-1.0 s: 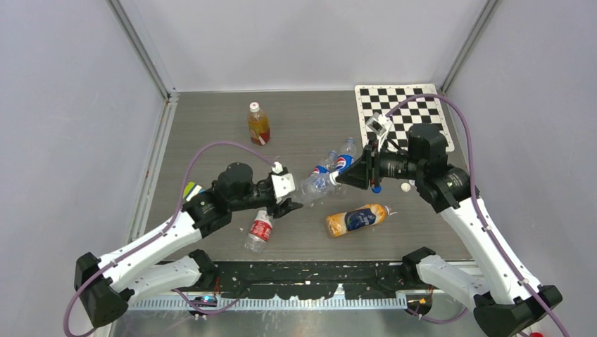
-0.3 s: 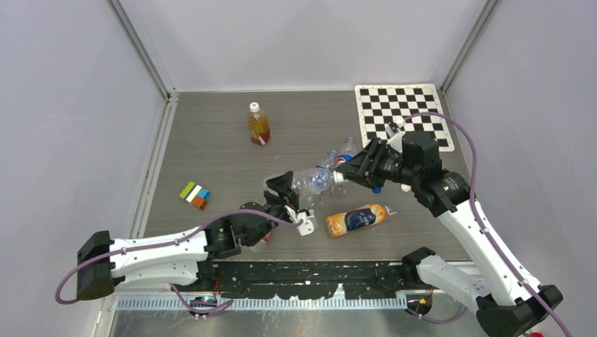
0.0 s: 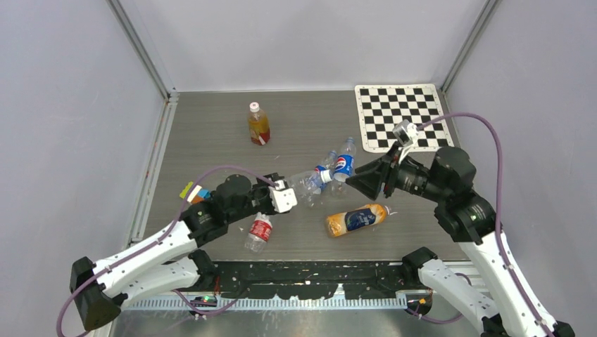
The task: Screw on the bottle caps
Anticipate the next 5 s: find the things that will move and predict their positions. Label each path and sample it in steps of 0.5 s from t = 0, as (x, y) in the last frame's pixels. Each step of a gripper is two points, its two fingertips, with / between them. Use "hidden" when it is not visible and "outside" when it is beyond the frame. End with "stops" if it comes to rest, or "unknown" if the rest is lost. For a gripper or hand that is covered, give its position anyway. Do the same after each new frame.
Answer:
clear unlabeled bottle with blue-white cap: (306, 182) (316, 200) (320, 207) (320, 209) (318, 209) (314, 197) (327, 194) (321, 180) (311, 168) (309, 166) (307, 158)
robot's left gripper: (285, 179)/(290, 196) (300, 203)/(300, 219) (306, 203)/(306, 220) (305, 207)/(303, 224) (305, 206)/(303, 223) (296, 195)/(298, 212) (312, 183)/(315, 198) (289, 175)/(299, 189) (297, 176)/(308, 189) (299, 174)/(311, 185) (281, 164)/(302, 182)
robot's right gripper: (346, 177)/(355, 169) (349, 200)/(353, 182) (347, 210)/(349, 192) (345, 210)/(346, 195) (343, 210)/(343, 199) (332, 192)/(336, 186) (336, 177)/(336, 177) (344, 143)/(365, 153) (326, 145)/(344, 148) (315, 147)/(325, 148) (313, 142)/(320, 141)

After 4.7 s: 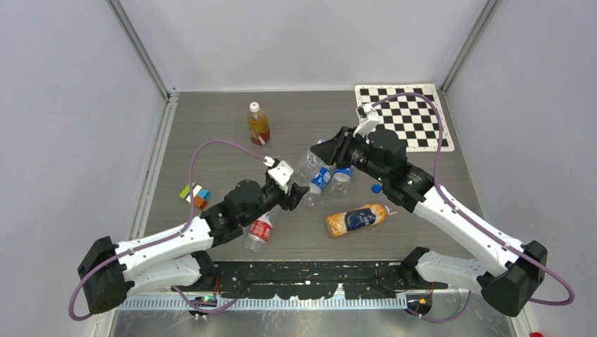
clear unlabeled bottle with blue-white cap: (308, 166) (306, 151) (301, 130) (294, 126) (291, 126) stops
robot's left gripper: (296, 174)/(308, 186) (257, 150)/(282, 169) (227, 163)/(254, 177) (217, 160)/(245, 172) (217, 159)/(245, 172) (217, 159)/(245, 171) (218, 160)/(246, 172) (225, 167)/(252, 178) (226, 180)/(254, 183) (209, 193)/(237, 188) (217, 186)/(245, 192)
robot's right gripper: (315, 147)/(321, 147) (311, 125)/(320, 123) (298, 105)/(307, 103) (288, 103)/(296, 100) (283, 106)/(291, 103) (279, 109)/(295, 102) (282, 107)/(305, 99) (328, 107)/(356, 107) (370, 147)/(399, 156) (400, 151)/(430, 165) (434, 154)/(466, 172)

